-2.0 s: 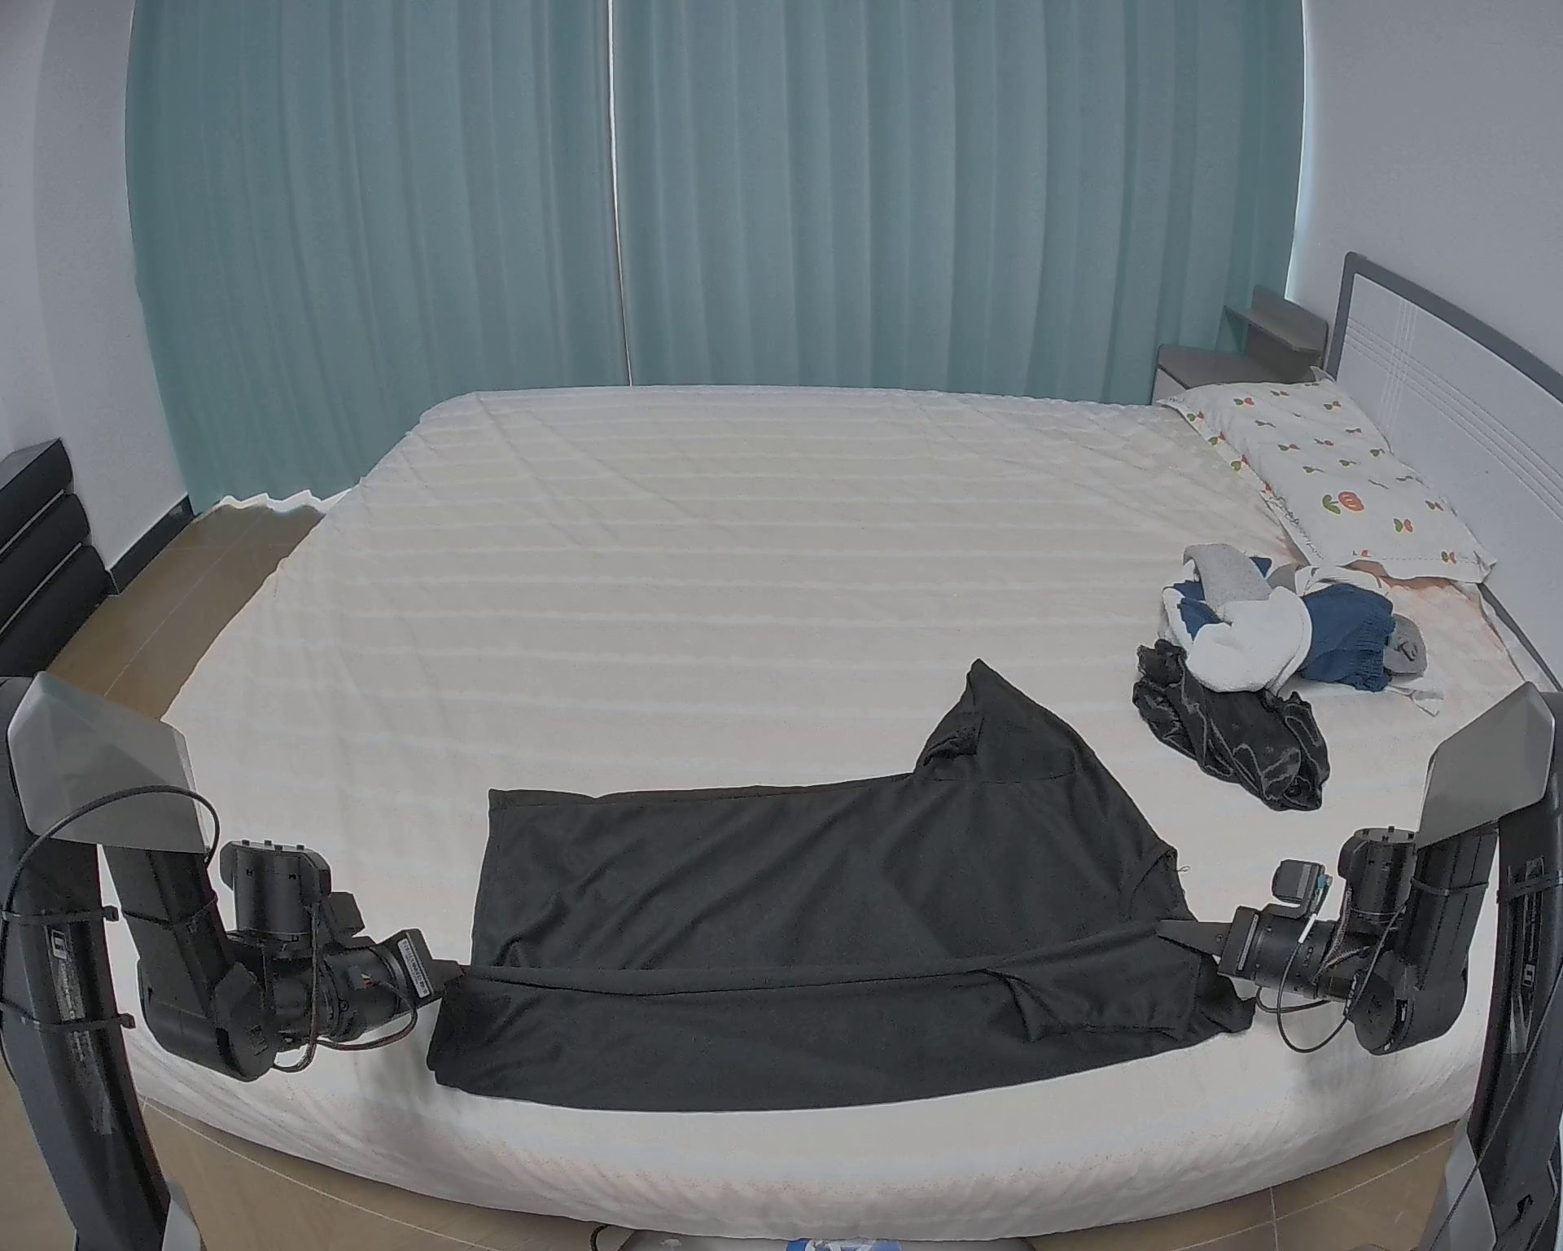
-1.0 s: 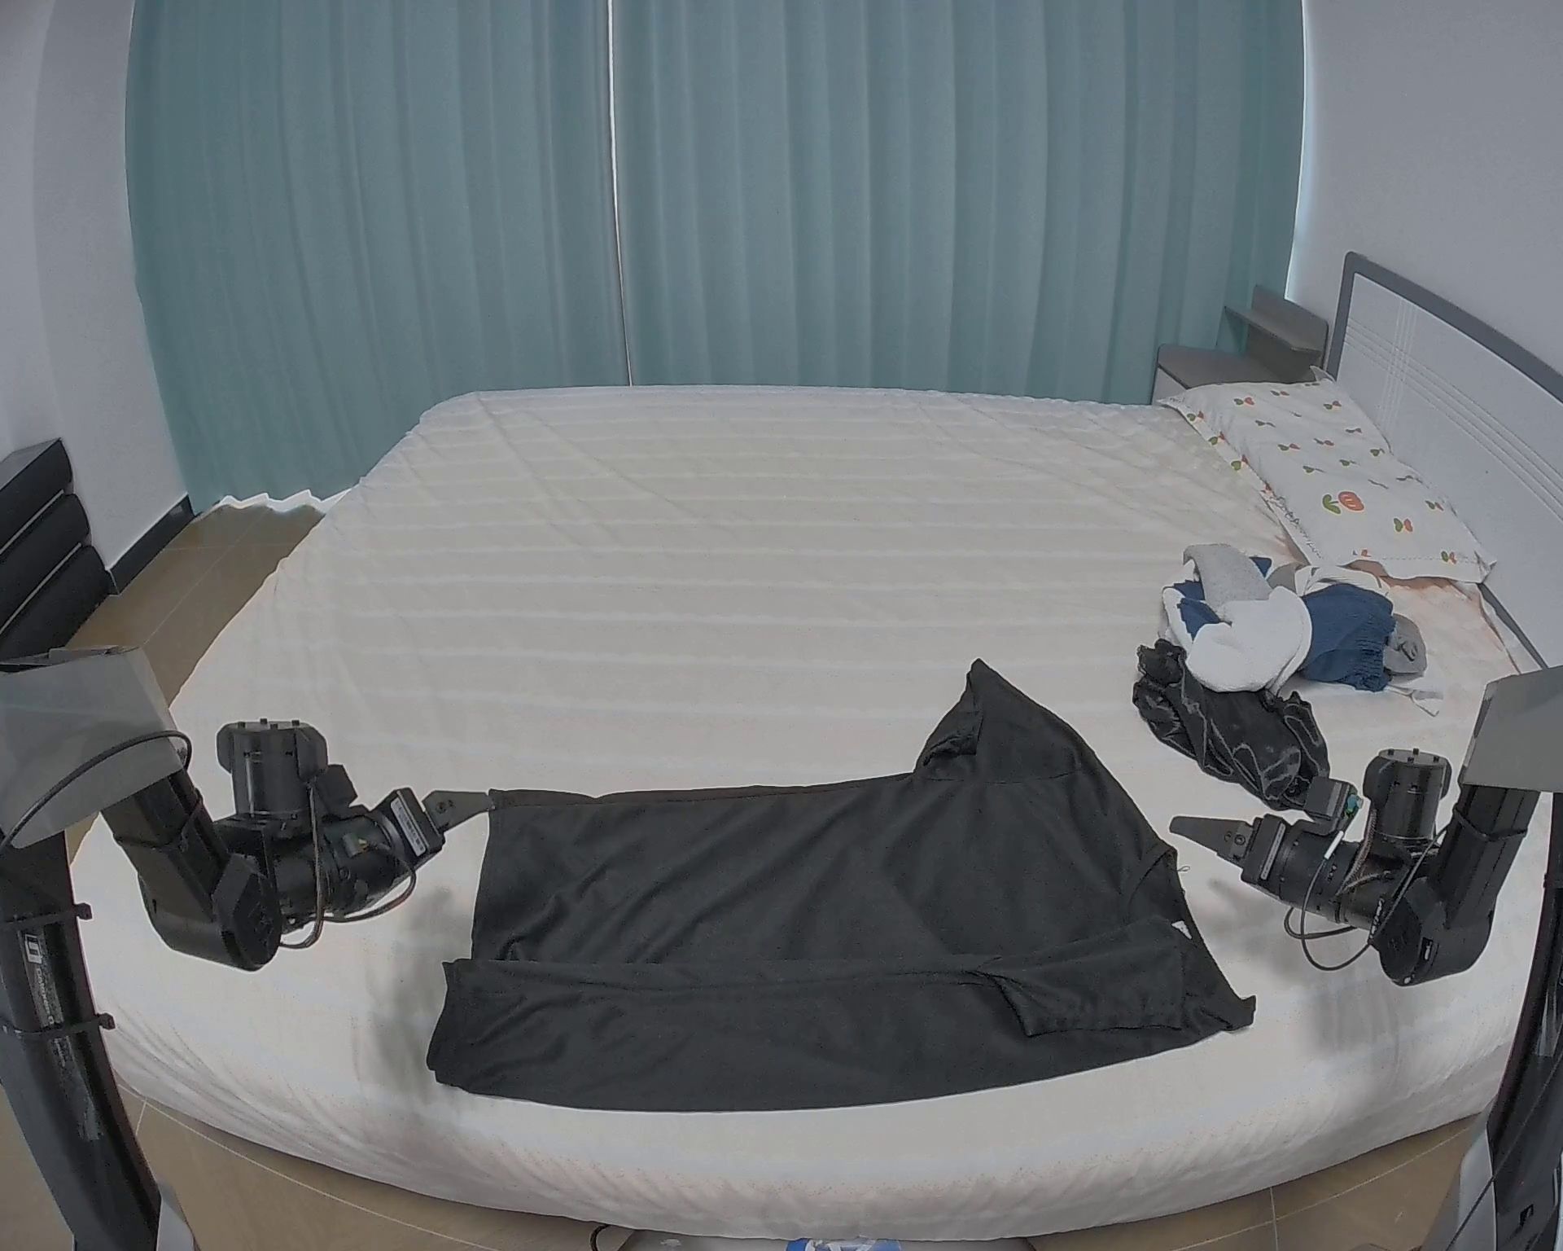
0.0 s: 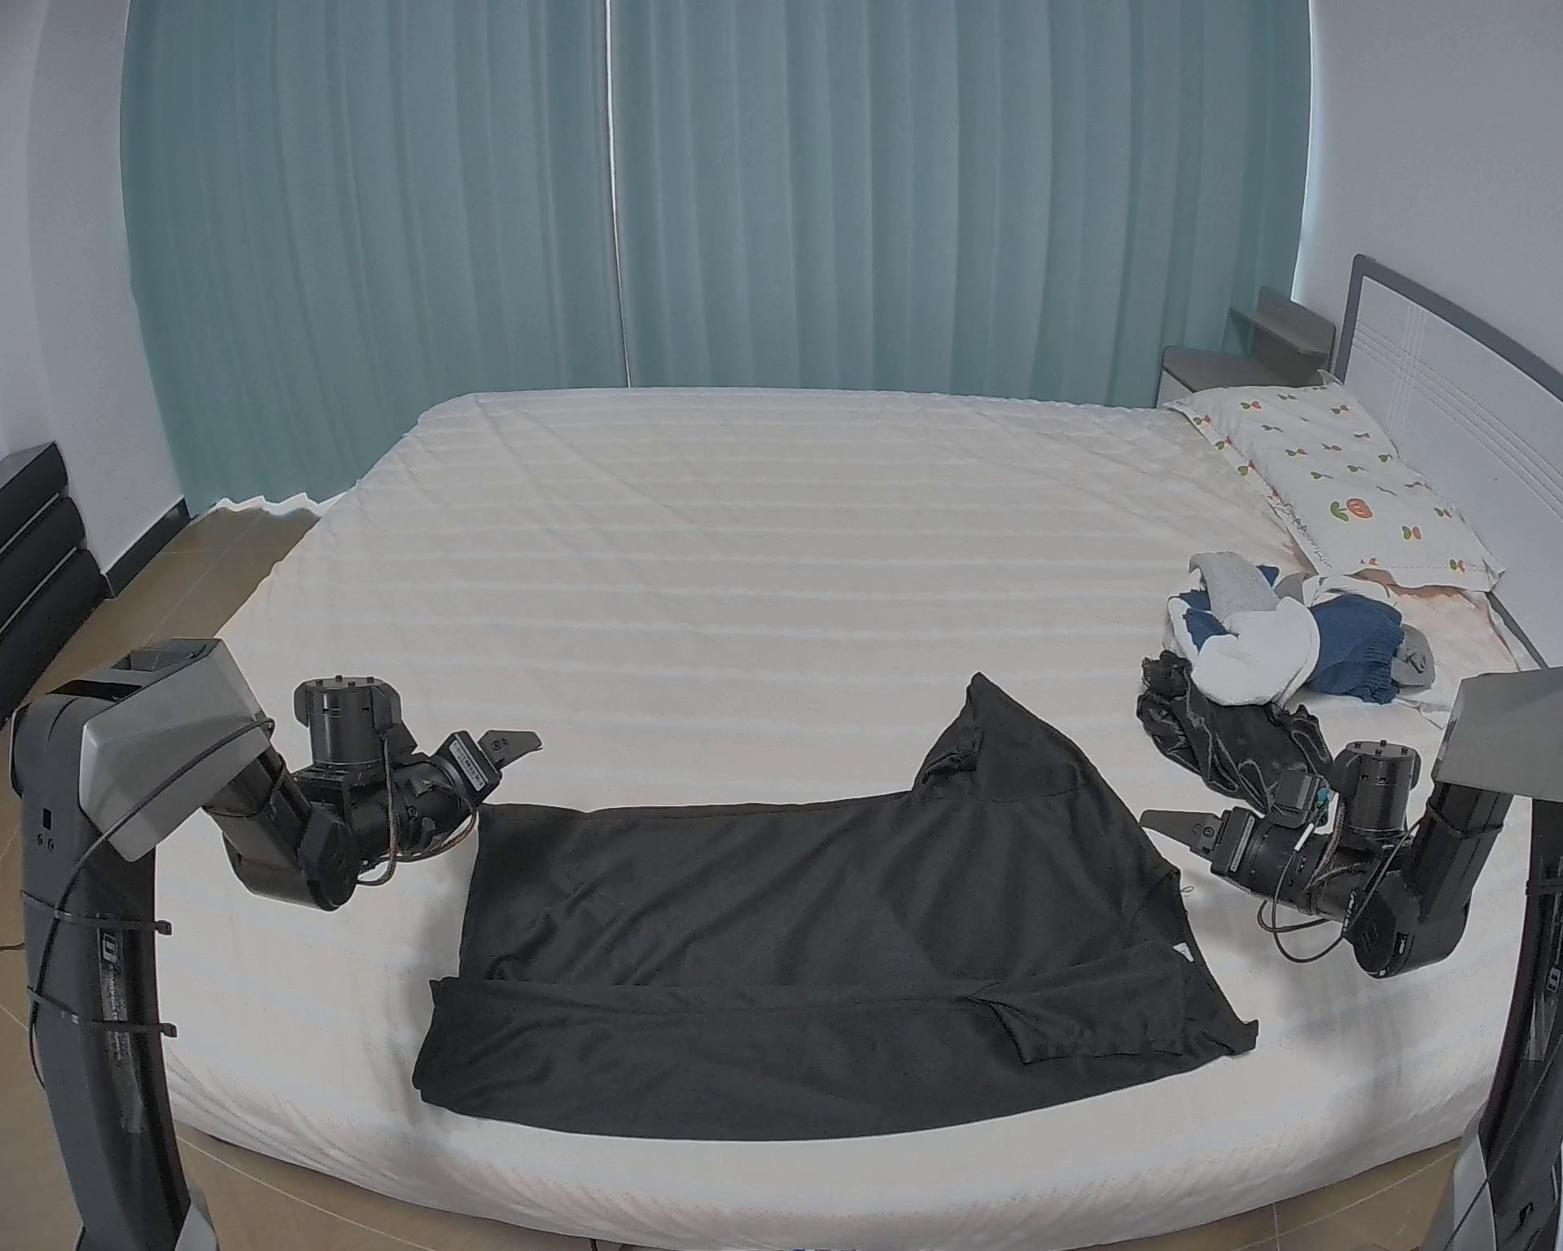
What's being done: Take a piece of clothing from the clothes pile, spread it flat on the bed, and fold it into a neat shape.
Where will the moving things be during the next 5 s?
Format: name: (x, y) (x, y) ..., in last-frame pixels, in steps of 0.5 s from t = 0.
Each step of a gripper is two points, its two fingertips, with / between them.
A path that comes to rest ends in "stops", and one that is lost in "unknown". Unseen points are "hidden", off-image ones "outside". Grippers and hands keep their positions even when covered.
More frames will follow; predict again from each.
robot's left gripper: (480, 801)/(538, 741) (470, 796)/(537, 750) (486, 808)/(541, 771) (510, 797)/(514, 794) (509, 797)/(513, 794) (508, 795)/(512, 792) (508, 793)/(512, 790) (501, 770)/(505, 767) (471, 733)/(474, 729) stops
robot's right gripper: (1150, 808)/(1198, 837) (1145, 821)/(1193, 850) (1135, 814)/(1183, 842) (1085, 751)/(1142, 782) (1045, 714)/(1113, 744) (1031, 716)/(1098, 746) (1077, 729)/(1081, 731) (1110, 705)/(1113, 707) (1130, 694)/(1133, 696) (1131, 691)/(1134, 693) (1147, 709)/(1150, 712)

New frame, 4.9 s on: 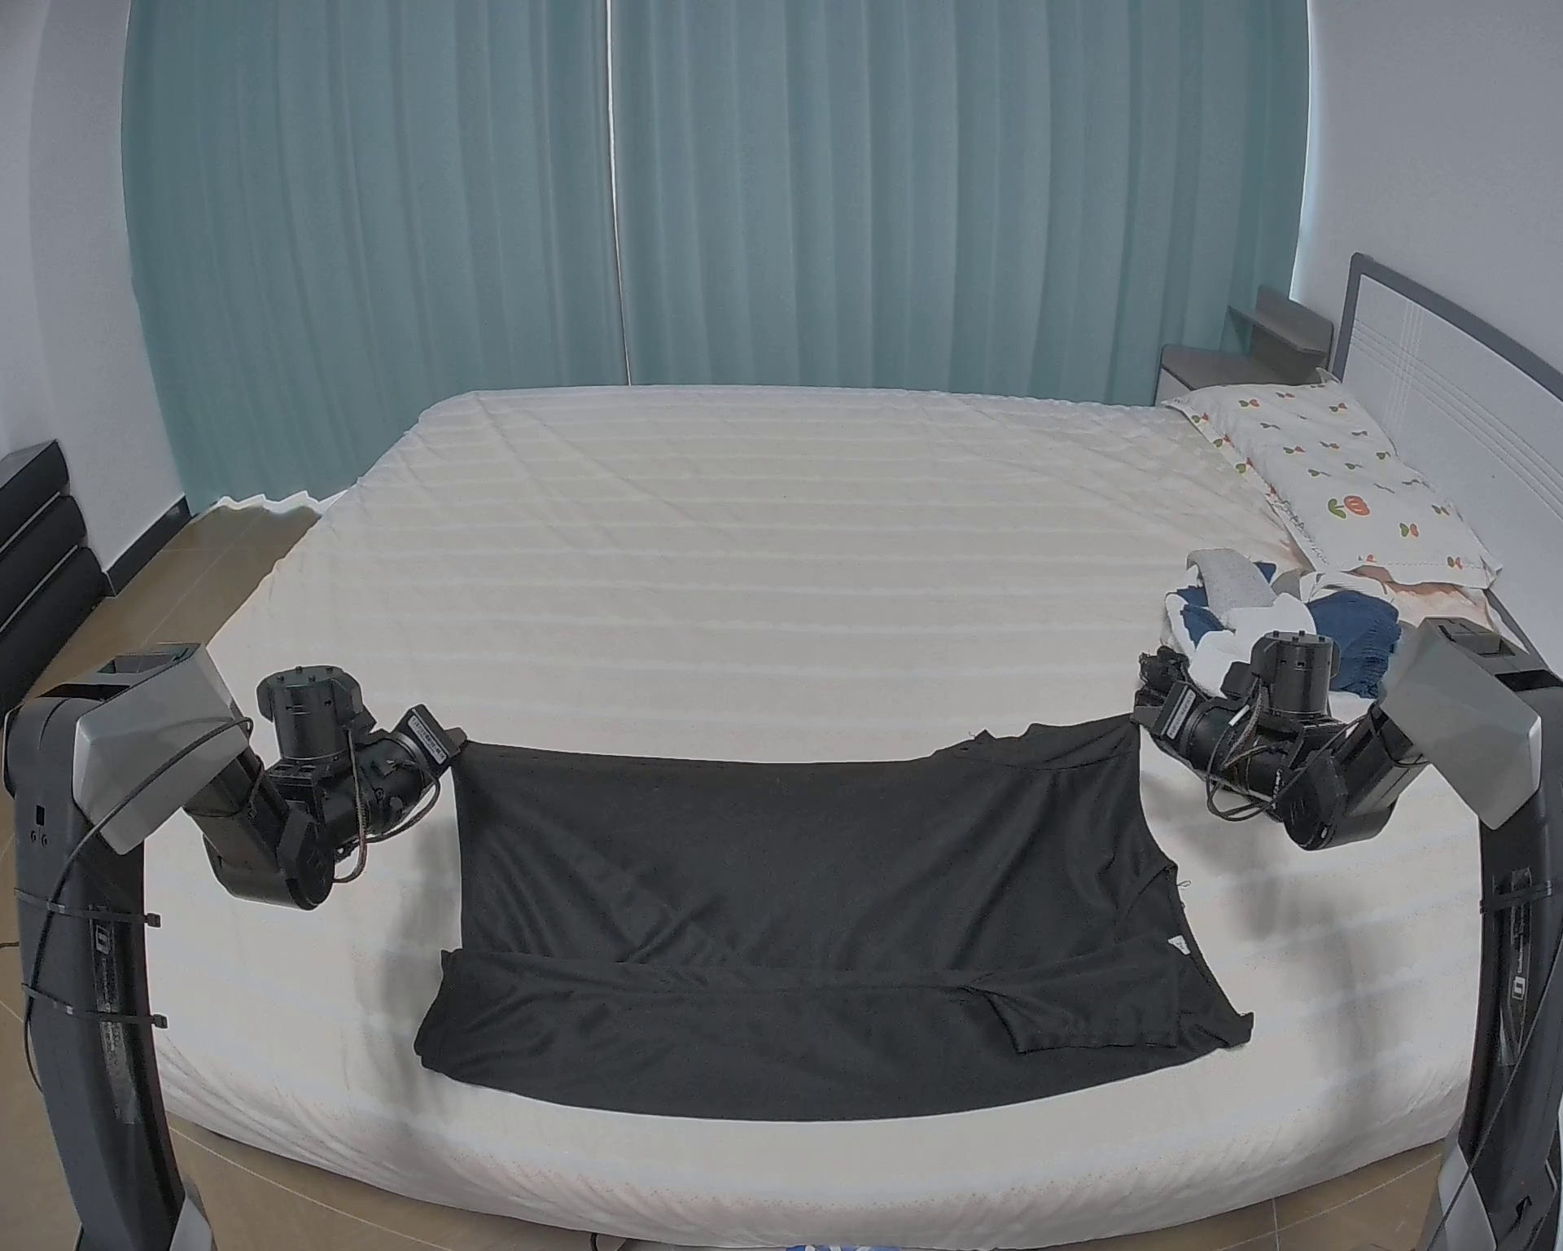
black T-shirt: (830, 921) (829, 923) (825, 920) (825, 926) (824, 939) (828, 956) (831, 973) stops
robot's left gripper: (458, 738)/(462, 734) (449, 727)/(452, 723) (445, 732)/(448, 728) (441, 752)/(445, 749) (436, 773)/(440, 770) (432, 822)/(437, 820) (439, 880)/(444, 879) (446, 904)/(451, 904) (408, 922)/(486, 908) (380, 860)/(438, 798) (402, 848)/(450, 777)
robot's right gripper: (1142, 706)/(1145, 708) (1157, 717)/(1160, 720) (1150, 714)/(1153, 716) (1161, 723)/(1164, 725) (1180, 764)/(1182, 766) (1184, 835)/(1187, 836) (1185, 905)/(1188, 906) (1179, 928)/(1182, 929) (1159, 877)/(1216, 899) (1096, 834)/(1154, 859) (1077, 861)/(1125, 880)

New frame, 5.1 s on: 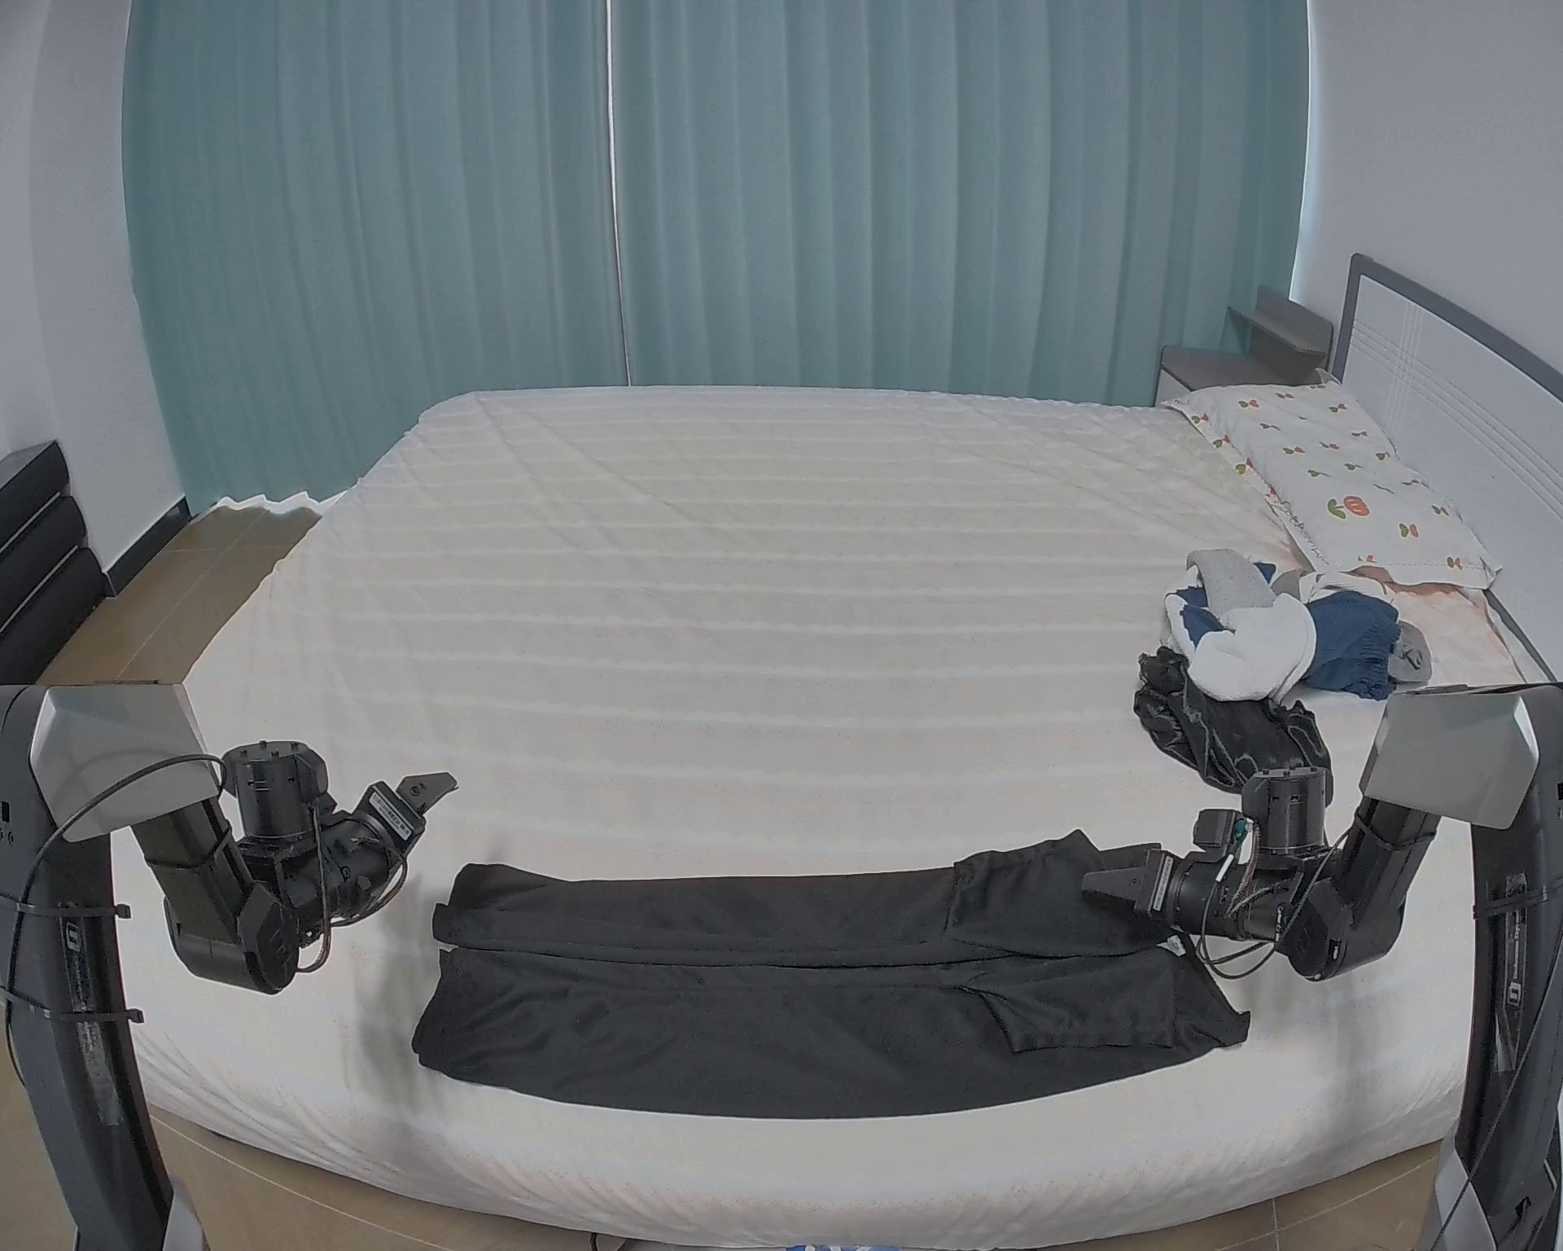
robot's left gripper: (403, 852)/(452, 781) (410, 860)/(460, 790) (419, 861)/(473, 795) (446, 855)/(506, 793) (514, 880)/(586, 821) (472, 864)/(540, 807) (436, 852)/(495, 792) (441, 869)/(507, 828) (467, 878)/(523, 852) (473, 857)/(478, 855) (468, 853)/(472, 851)
robot's right gripper: (1090, 870)/(1115, 881) (1132, 891)/(1135, 892) (1118, 877)/(1167, 904) (1145, 841)/(1187, 890) (1143, 853)/(1186, 900) (1143, 856)/(1185, 903) (1142, 857)/(1184, 904) (1143, 855)/(1185, 899) (1141, 862)/(1184, 906) (1141, 862)/(1184, 906) (1139, 843)/(1183, 889)

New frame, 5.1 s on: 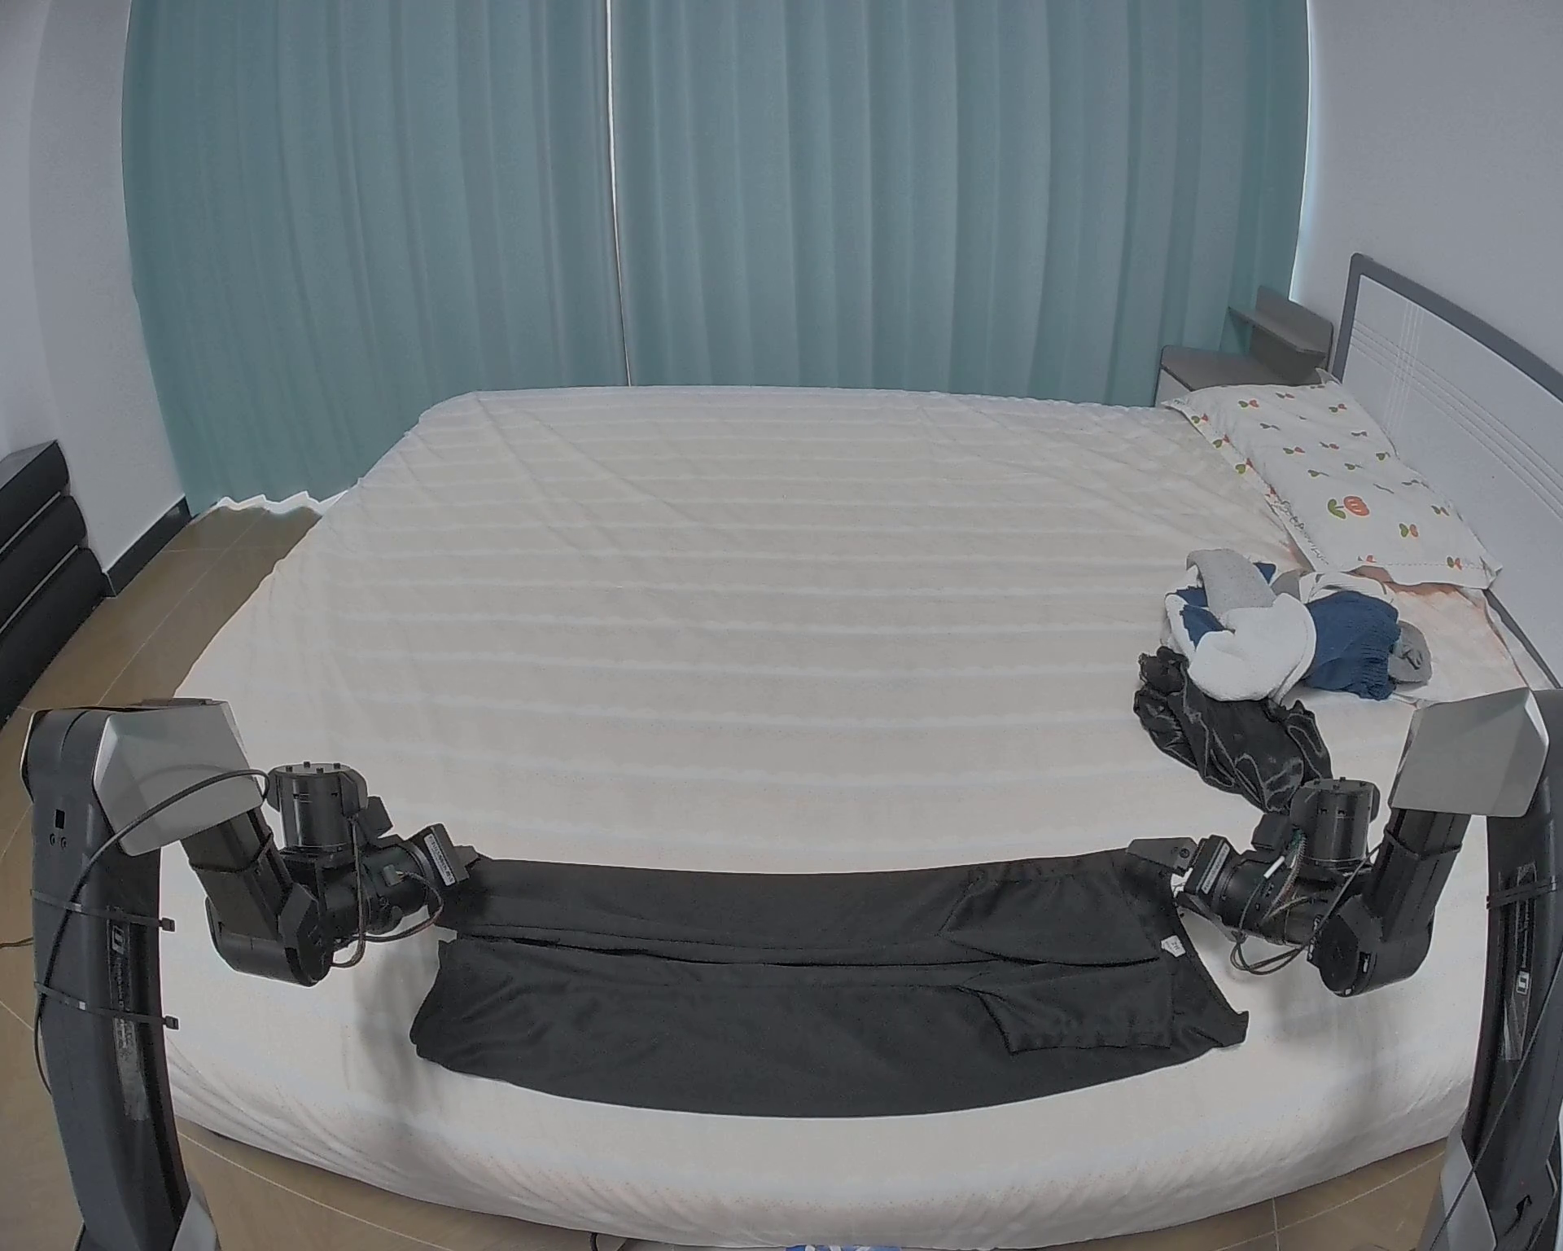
black T-shirt: (828, 980) (827, 976) (826, 973) (825, 967) (824, 954) (823, 939) (823, 924) stops
robot's left gripper: (468, 853)/(472, 851) (468, 854)/(473, 851) (469, 853)/(473, 850) (465, 856)/(477, 849) (425, 872)/(481, 818) (406, 923)/(462, 864) (415, 951)/(487, 909) (442, 967)/(446, 965) (424, 981)/(429, 979) stops
robot's right gripper: (1136, 839)/(1182, 886) (1121, 817)/(1171, 863) (1149, 826)/(1154, 830) (1148, 811)/(1166, 830) (1155, 805)/(1202, 856) (1170, 831)/(1209, 893) (1165, 850)/(1205, 912) (1164, 854)/(1204, 916) (1177, 852)/(1221, 910) (1184, 902)/(1232, 961) (1147, 942)/(1202, 1000)

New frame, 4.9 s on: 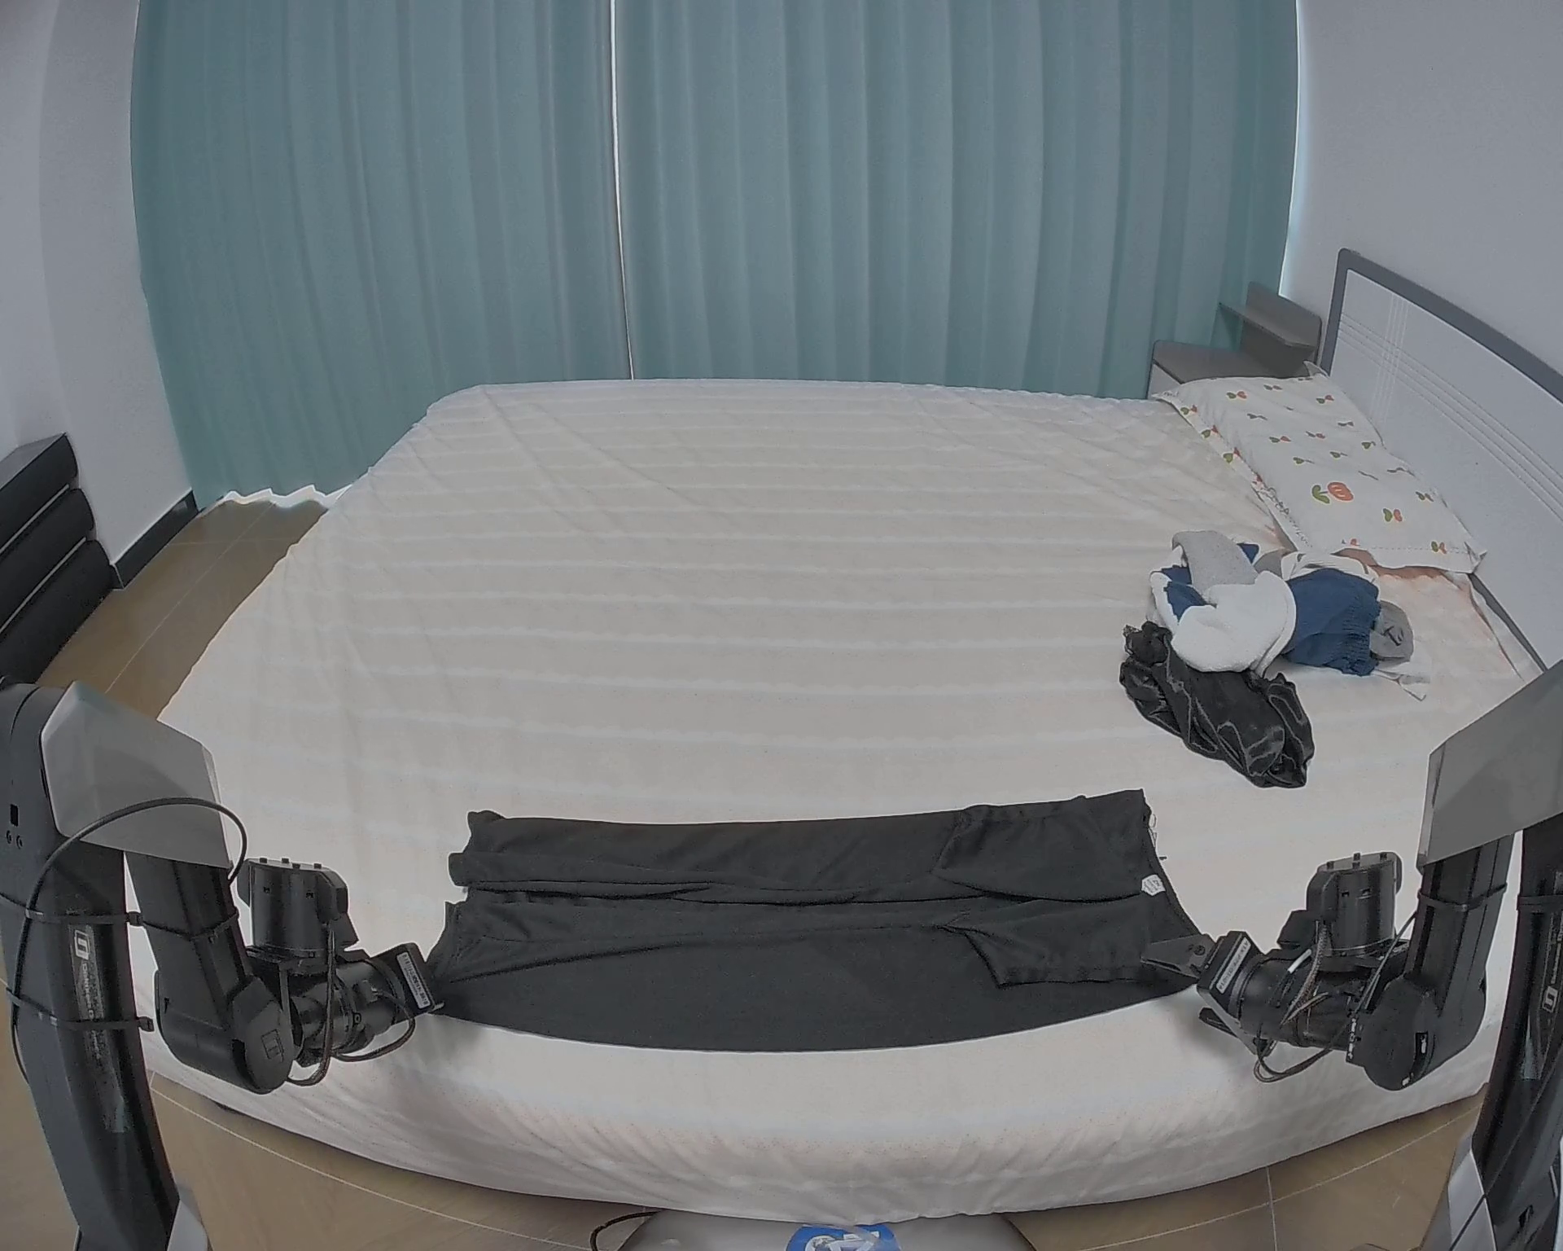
black T-shirt: (821, 924) (821, 924) (821, 926) (818, 933) (818, 935) (818, 936) (818, 944) (818, 978) stops
robot's left gripper: (426, 979)/(430, 977) (426, 978)/(431, 976) (424, 976)/(429, 974) (410, 971)/(414, 969) (383, 988)/(439, 969) (369, 924)/(453, 887) (423, 861)/(497, 808) (434, 888)/(515, 857) (439, 917)/(521, 899) (451, 925)/(535, 911) (473, 932)/(542, 923)
robot's right gripper: (1153, 945)/(1207, 1004) (1132, 931)/(1178, 973) (1157, 964)/(1161, 967) (1171, 986)/(1174, 989) (1148, 974)/(1190, 1006) (1199, 886)/(1257, 939) (1214, 892)/(1260, 954) (1205, 911)/(1249, 973) (1195, 936)/(1241, 997) stops

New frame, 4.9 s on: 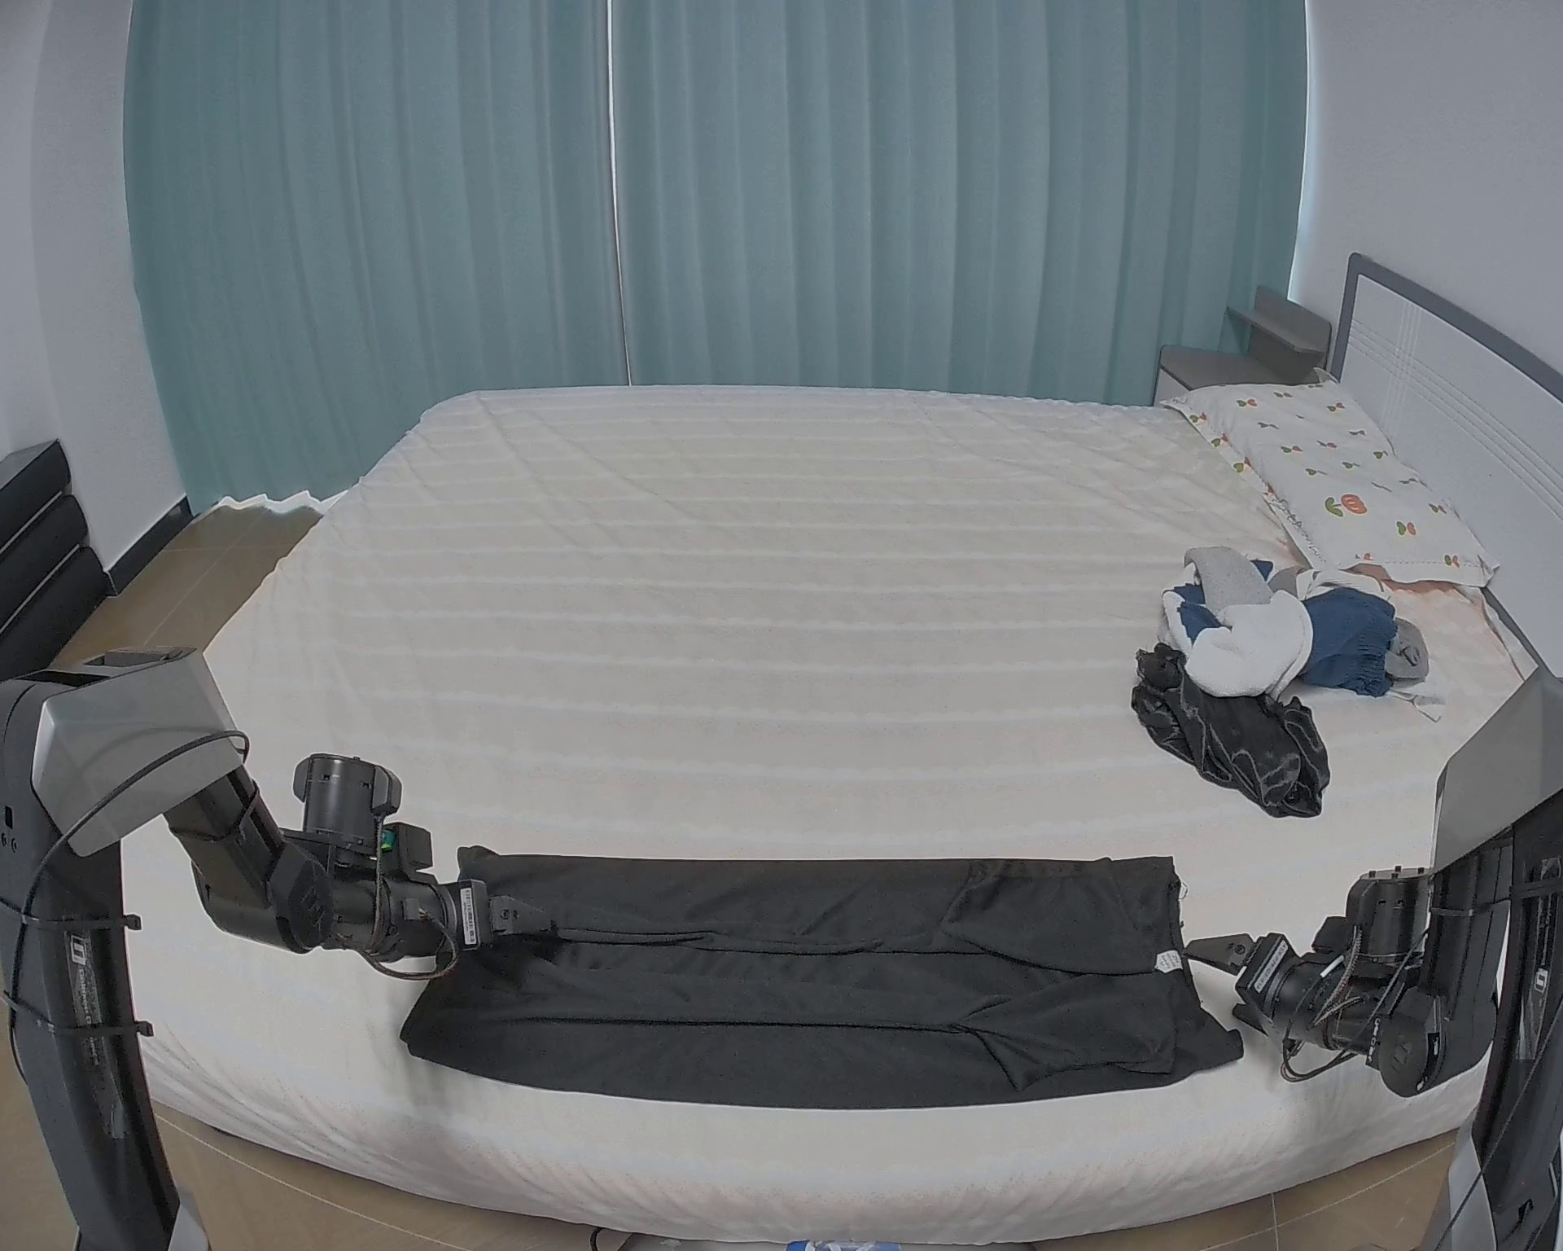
black T-shirt: (818, 980) (818, 976) (818, 972) (818, 928) (799, 925) (769, 927) (725, 928) (675, 928) (625, 928) (615, 924) (616, 915)
robot's left gripper: (463, 931)/(547, 920) (508, 935)/(513, 935) (499, 936)/(504, 936) (501, 882)/(506, 880) (519, 865)/(525, 863) (564, 846)/(570, 844) (645, 849)/(652, 847) (729, 846)/(736, 844) (745, 861)/(765, 852) (686, 894)/(789, 836) (570, 921)/(652, 845)

